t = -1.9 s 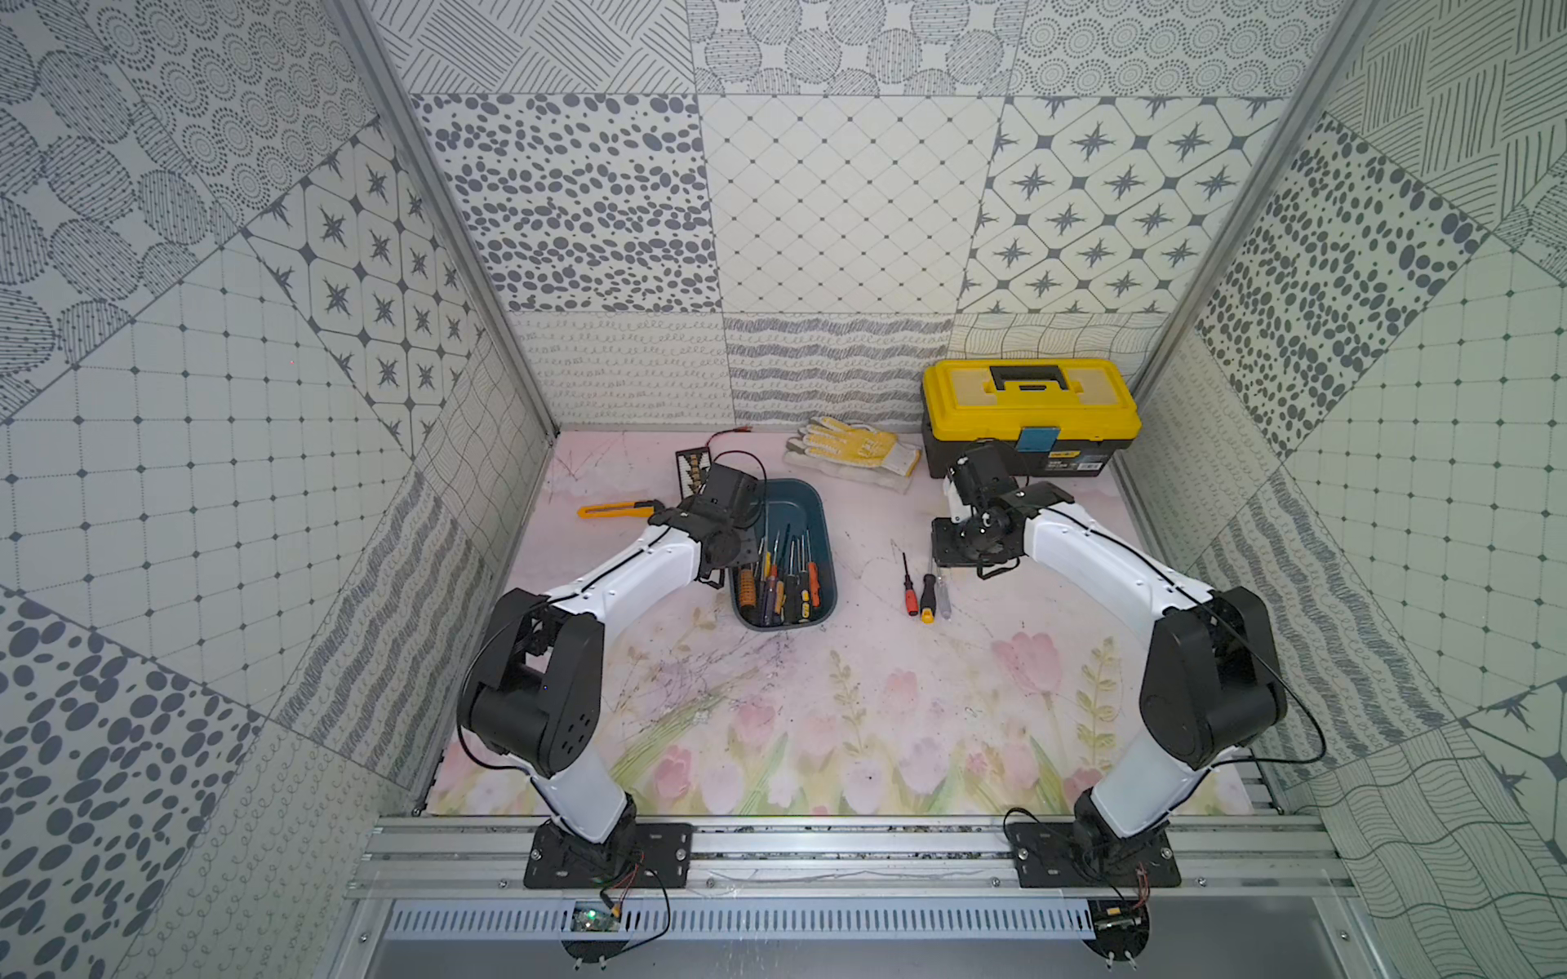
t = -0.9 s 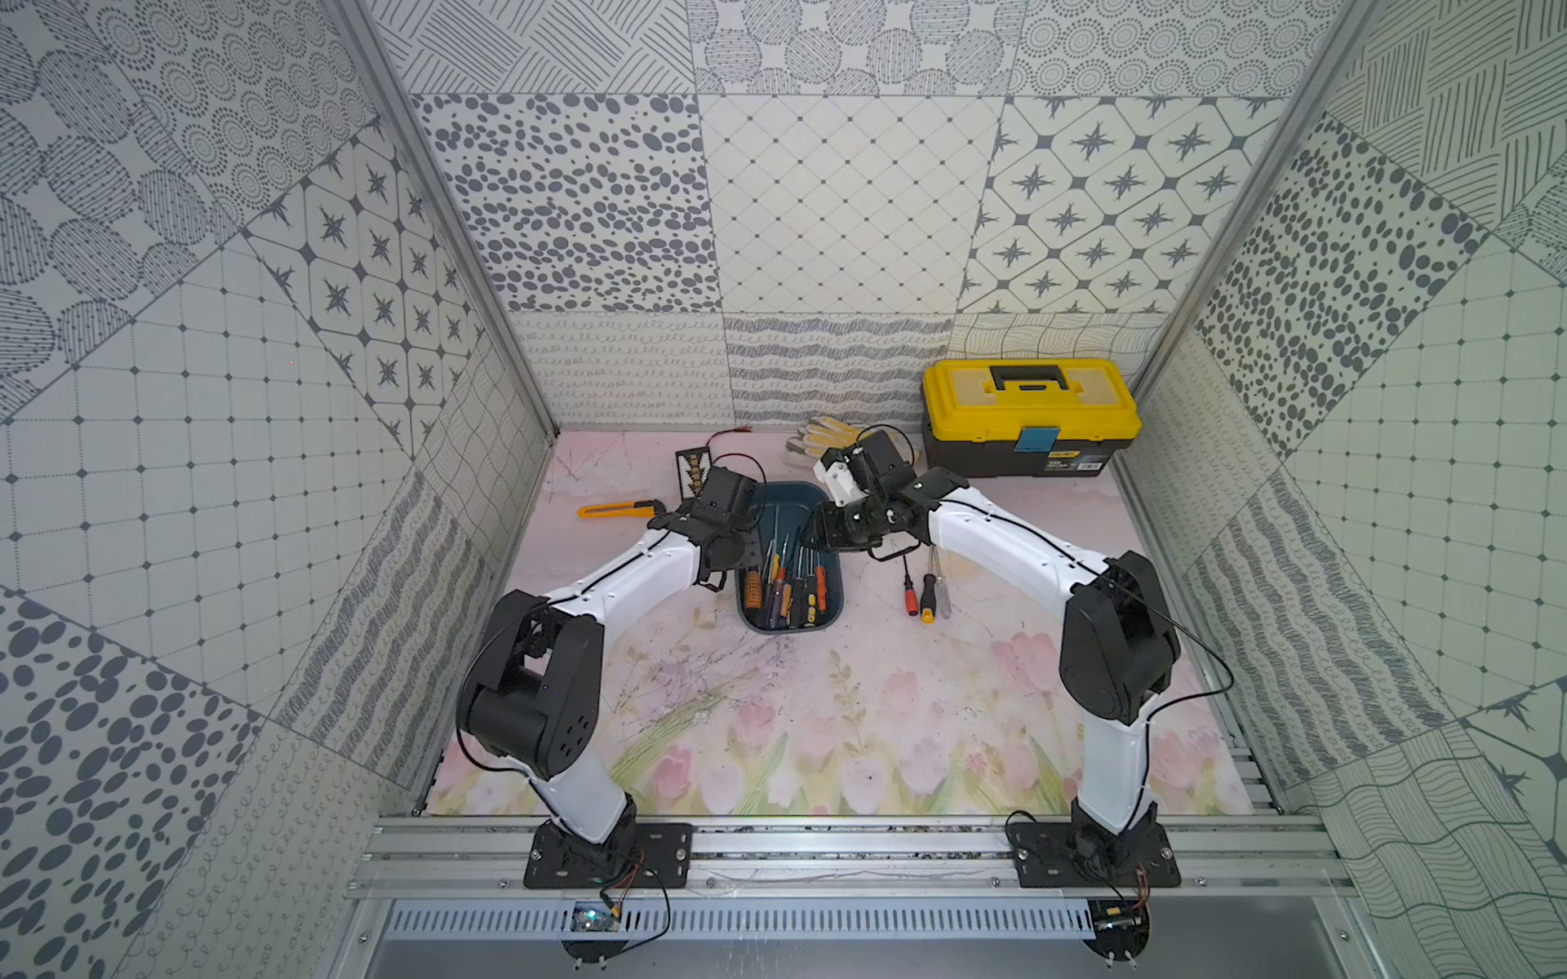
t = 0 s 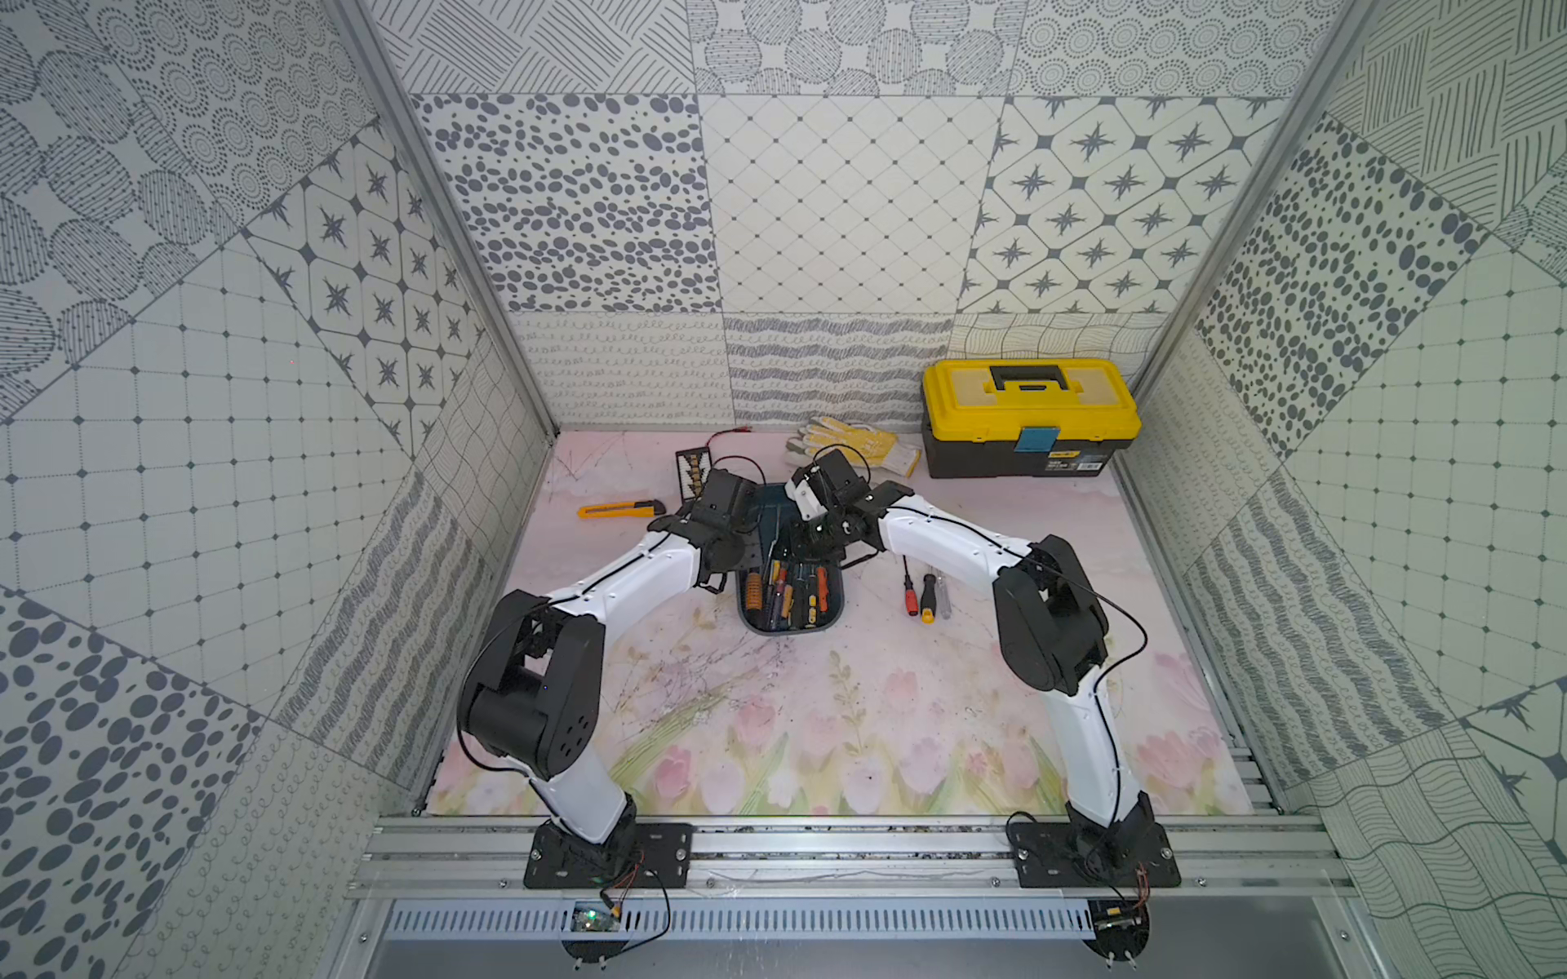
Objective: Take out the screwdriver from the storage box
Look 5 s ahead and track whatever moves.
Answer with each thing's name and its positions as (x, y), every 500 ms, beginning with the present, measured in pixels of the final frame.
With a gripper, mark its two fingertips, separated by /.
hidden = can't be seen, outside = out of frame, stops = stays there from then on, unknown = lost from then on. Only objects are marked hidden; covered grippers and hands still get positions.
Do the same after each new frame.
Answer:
purple-handled screwdriver: (781, 580) (783, 580) (787, 580) (795, 569) (812, 552) (844, 546) (877, 566) (893, 578) stops
robot's right gripper: (773, 556)/(786, 557) (778, 562)/(787, 563) (776, 562)/(778, 562) (782, 561)/(784, 561) (800, 540)/(801, 540) (847, 503)/(849, 504) (879, 541)/(881, 541) (885, 550)/(887, 550) (893, 560)/(895, 560) stops

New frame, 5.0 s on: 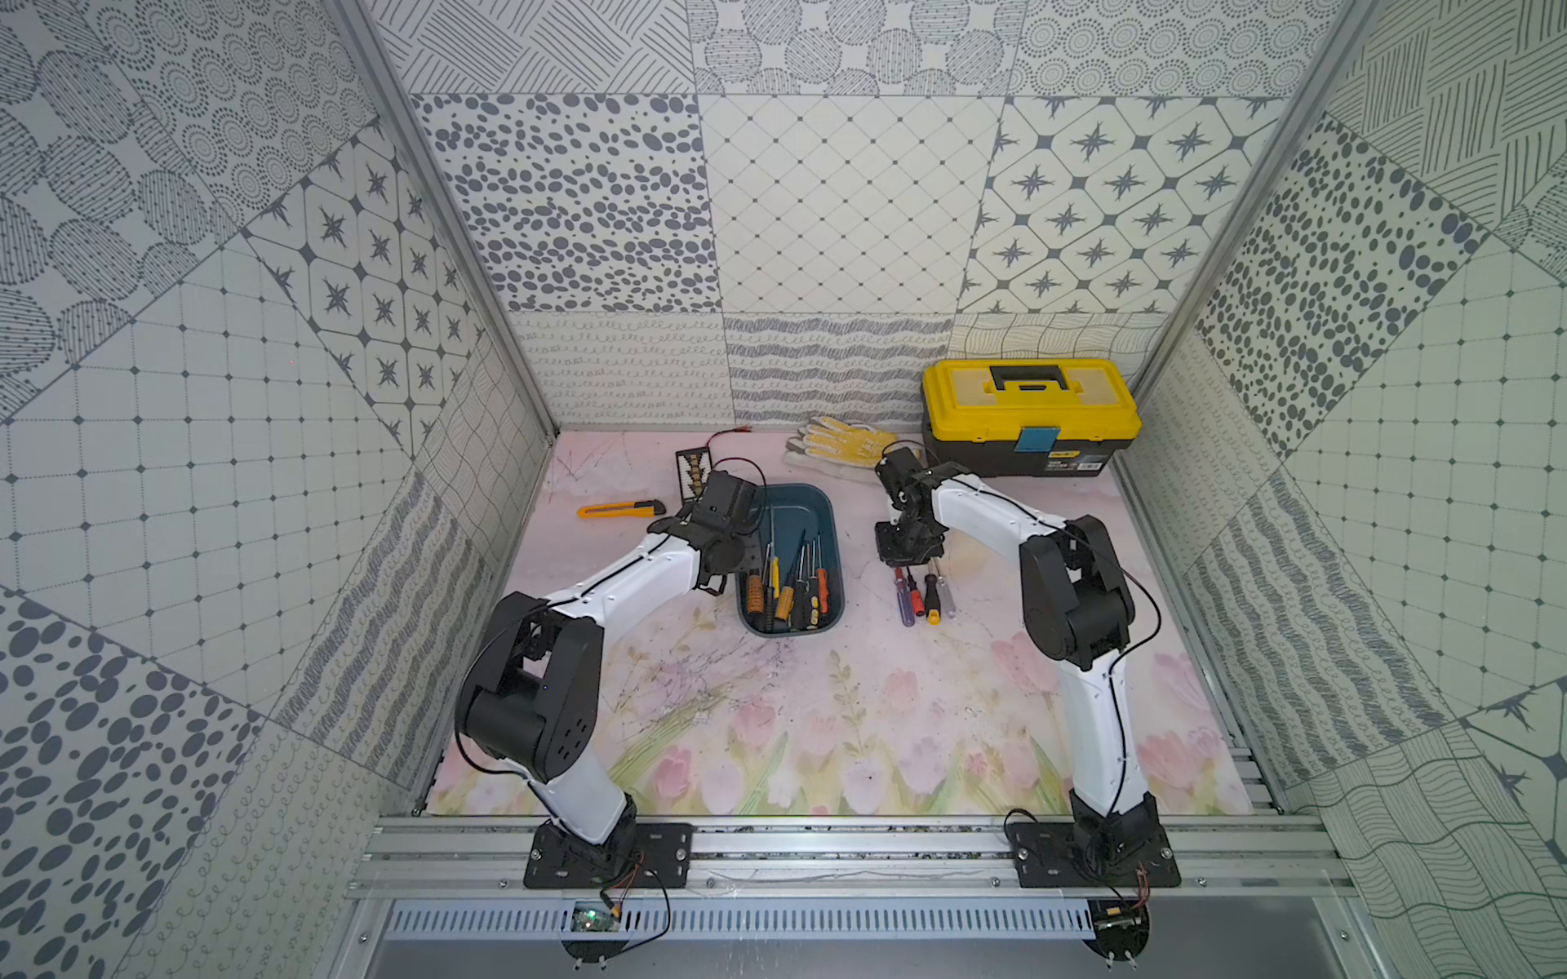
yellow-handled screwdriver: (774, 563) (774, 563) (776, 565) (777, 566) (779, 569) (780, 572) (781, 575) (781, 573) (783, 570) (791, 553) (830, 526)
robot's right gripper: (892, 563)/(901, 563) (883, 550)/(903, 549) (841, 500)/(863, 499) (794, 533)/(814, 530) (781, 567)/(797, 565) (771, 569)/(784, 568) (773, 570)/(787, 569) (776, 570)/(783, 569) (781, 565)/(788, 564) (787, 543)/(794, 542) (825, 517)/(833, 516)

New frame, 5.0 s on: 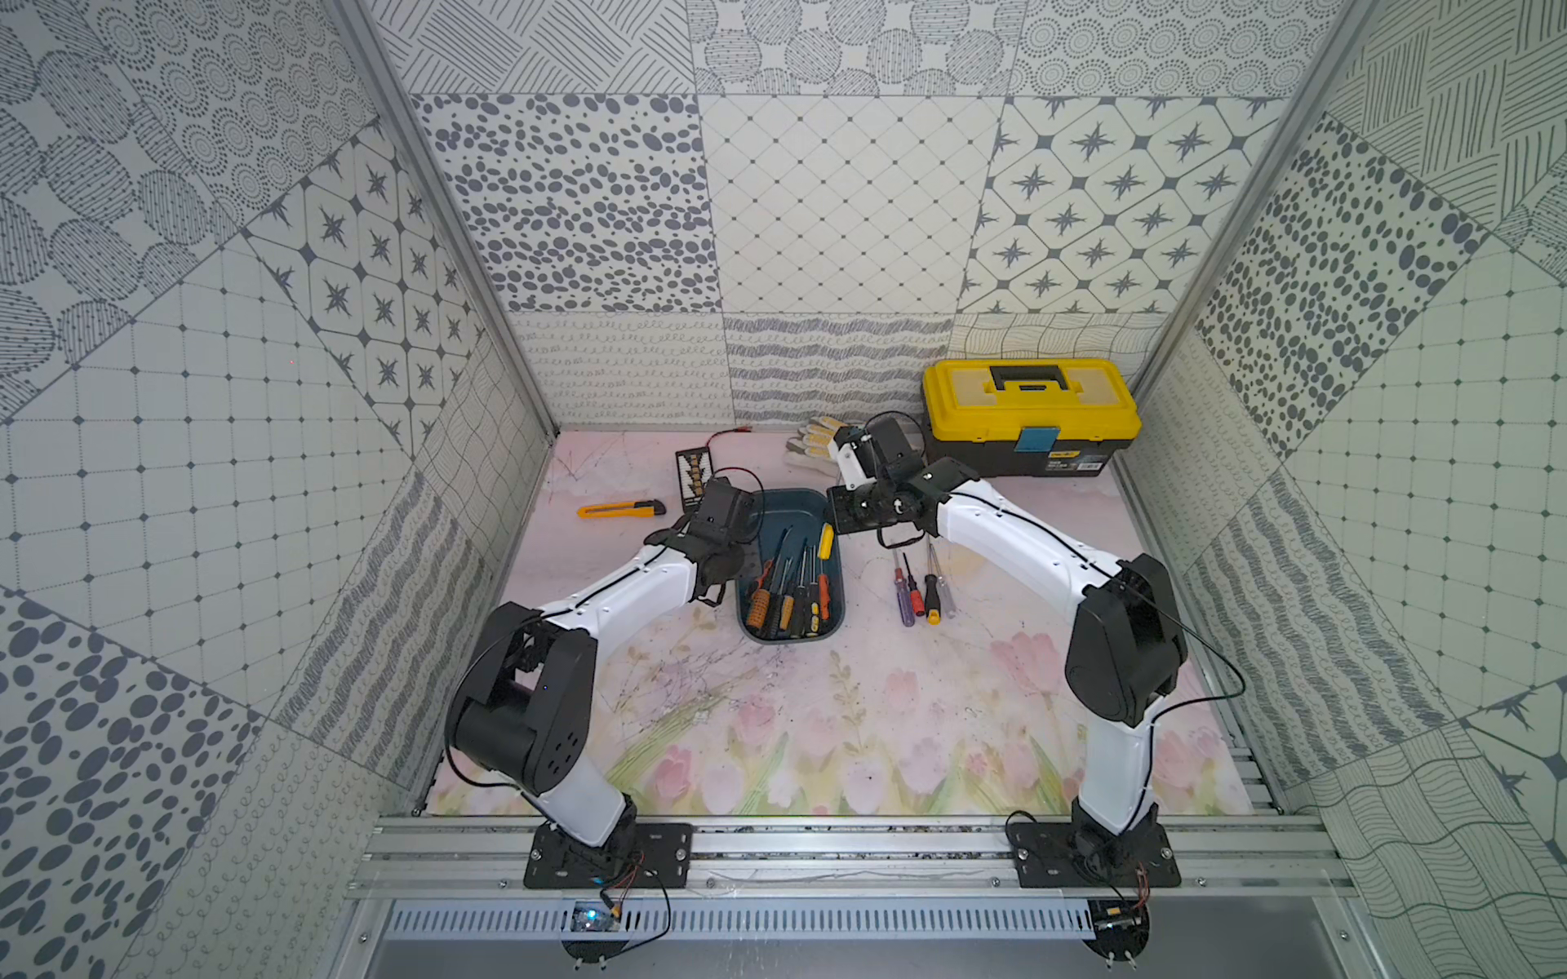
yellow-handled screwdriver: (830, 526) (868, 559) (884, 589) stops
robot's right gripper: (825, 517)/(833, 516) (864, 549)/(872, 547) (882, 591)/(888, 588) (885, 587)/(892, 585) (885, 587)/(894, 584) (883, 586)/(895, 581) (880, 563)/(894, 557) (836, 521)/(857, 519) (783, 539)/(803, 540) (764, 571)/(783, 574) (757, 586)/(776, 590)

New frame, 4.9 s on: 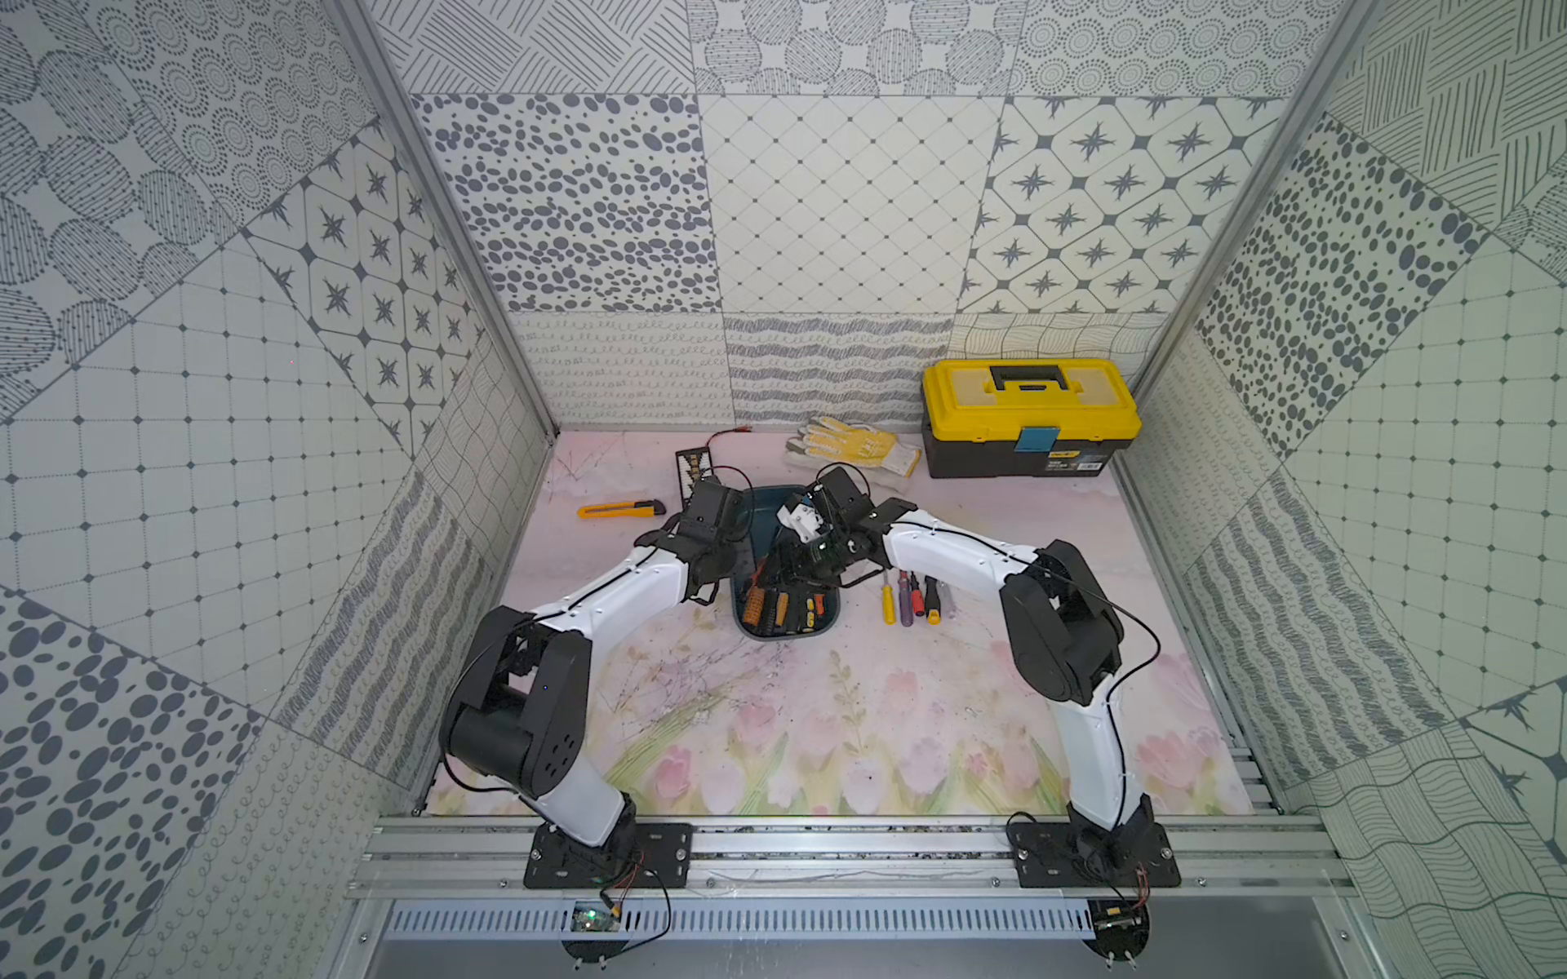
brown-handled screwdriver: (761, 580) (761, 580) (762, 580) (764, 583) (764, 583) (769, 583) (808, 556) (847, 529) (876, 559) (876, 569) (874, 578)
robot's right gripper: (758, 585)/(778, 589) (745, 599)/(764, 602) (745, 601)/(763, 604) (748, 604)/(763, 606) (748, 606)/(759, 607) (756, 601)/(767, 602) (790, 571)/(801, 572) (836, 547)/(847, 549) (870, 576)/(883, 575) (867, 581)/(879, 580) (867, 590)/(880, 588)

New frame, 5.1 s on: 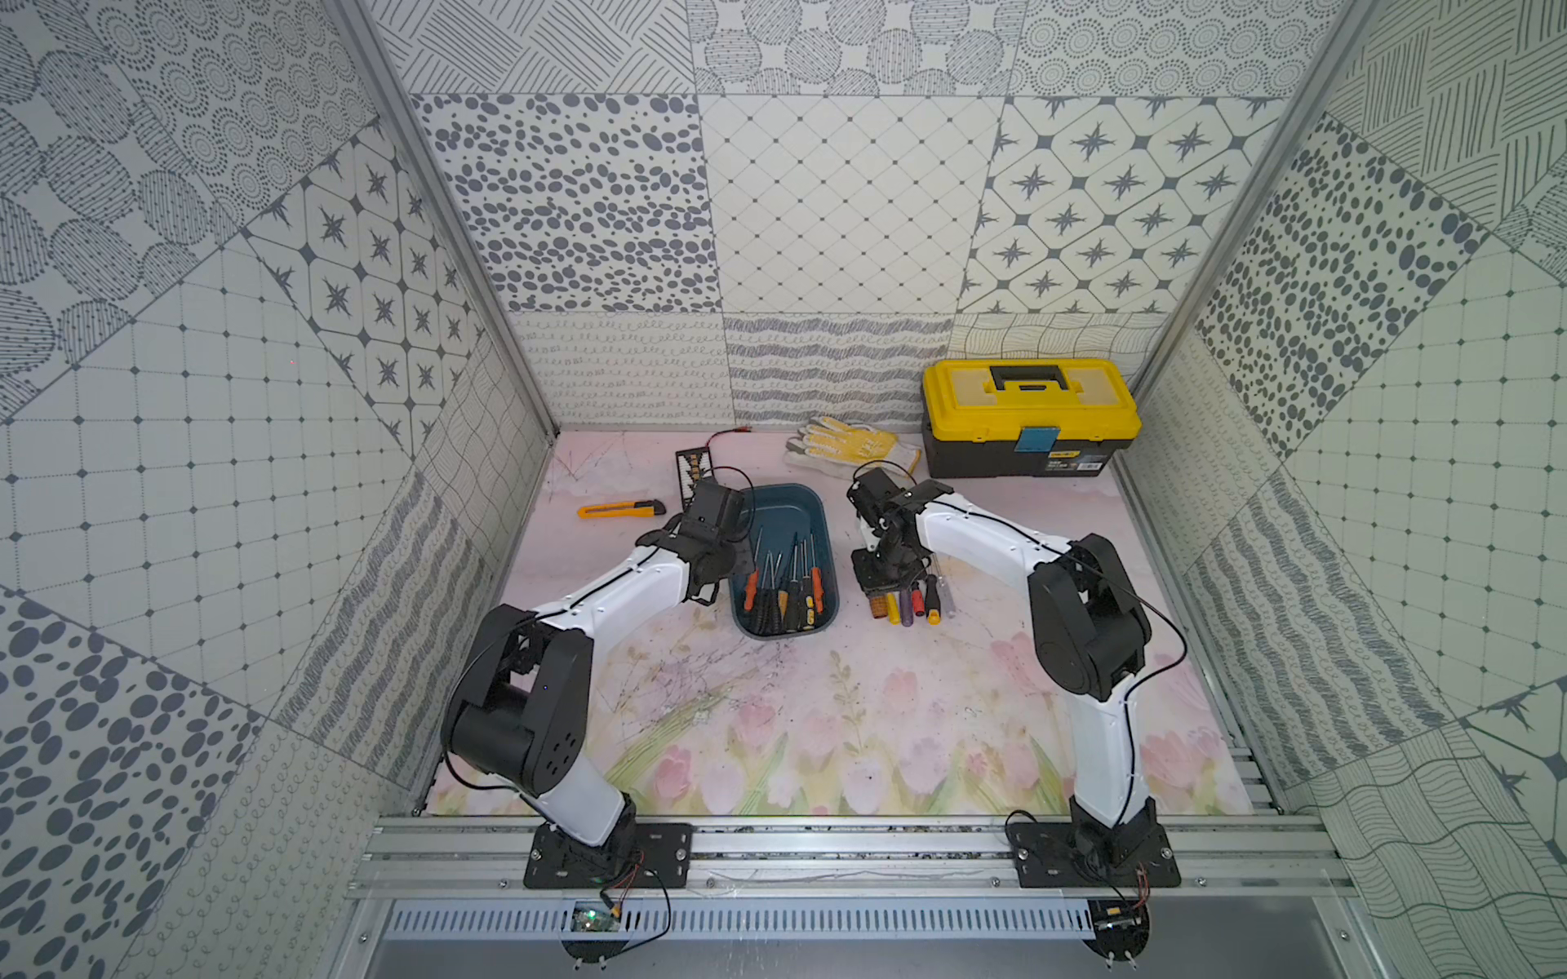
robot's right gripper: (870, 592)/(883, 589) (872, 594)/(885, 592) (868, 594)/(887, 590) (863, 584)/(885, 579) (825, 543)/(843, 540) (778, 570)/(794, 568) (778, 583)/(792, 582) stops

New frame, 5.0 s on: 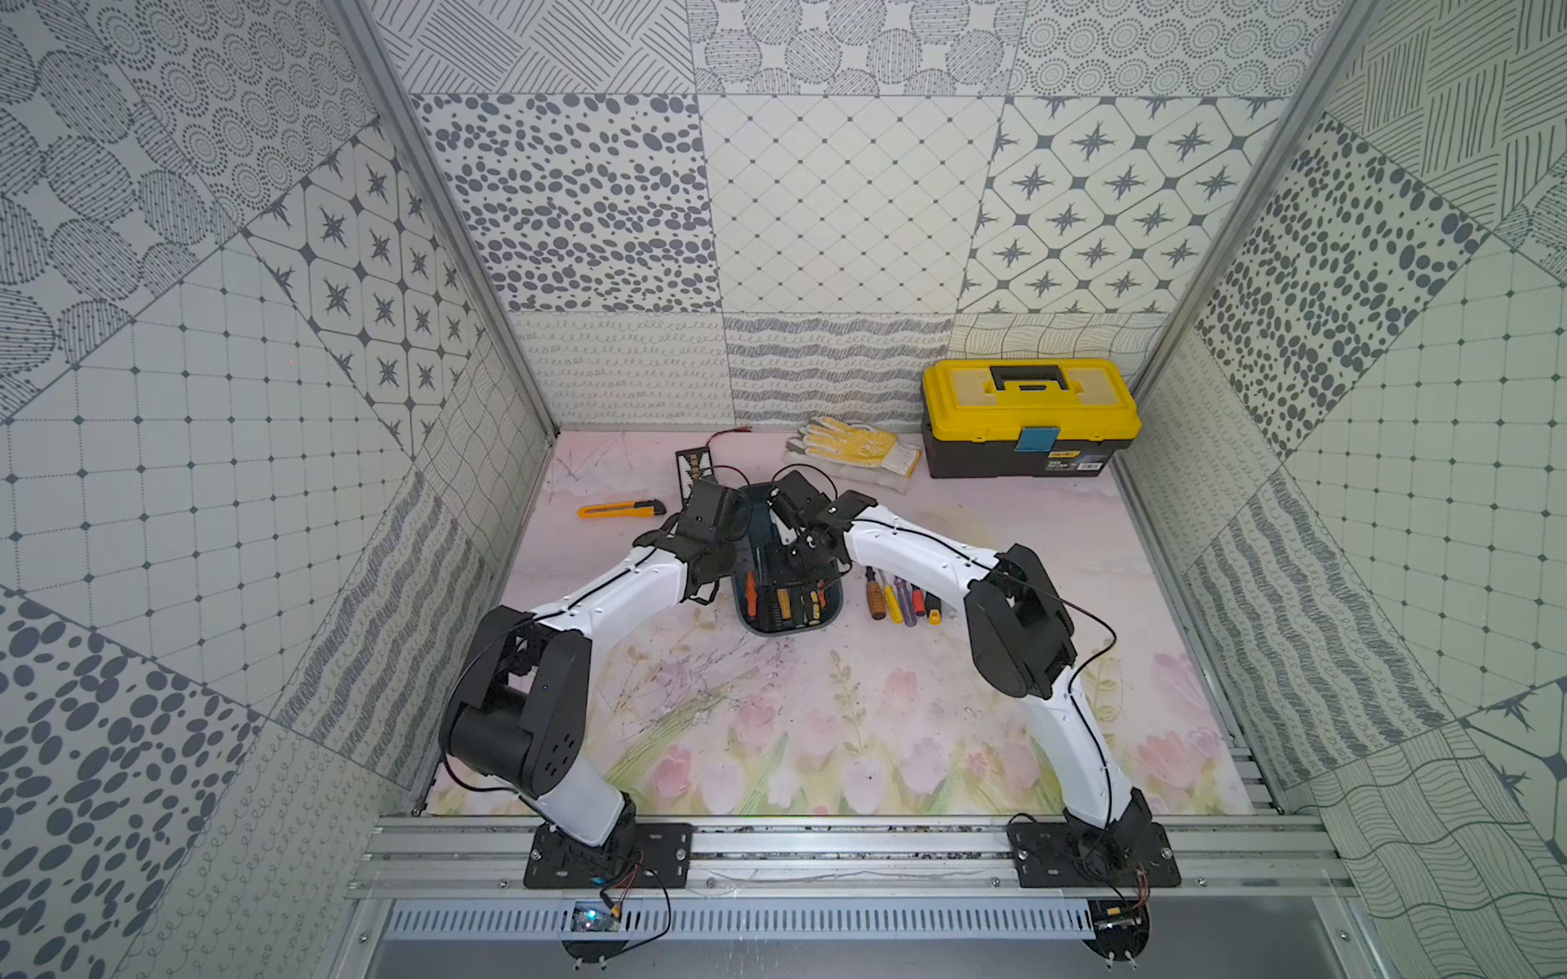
tan-handled screwdriver: (783, 580) (786, 567) (801, 555) (825, 558) (850, 562) stops
robot's right gripper: (778, 578)/(785, 577) (782, 559)/(789, 558) (792, 539)/(799, 539) (835, 518)/(841, 518) (847, 552)/(854, 551) (849, 564)/(855, 563) (855, 566)/(855, 566) (856, 568)/(856, 568) (849, 539)/(857, 538) (818, 526)/(836, 523) (784, 539)/(804, 533)

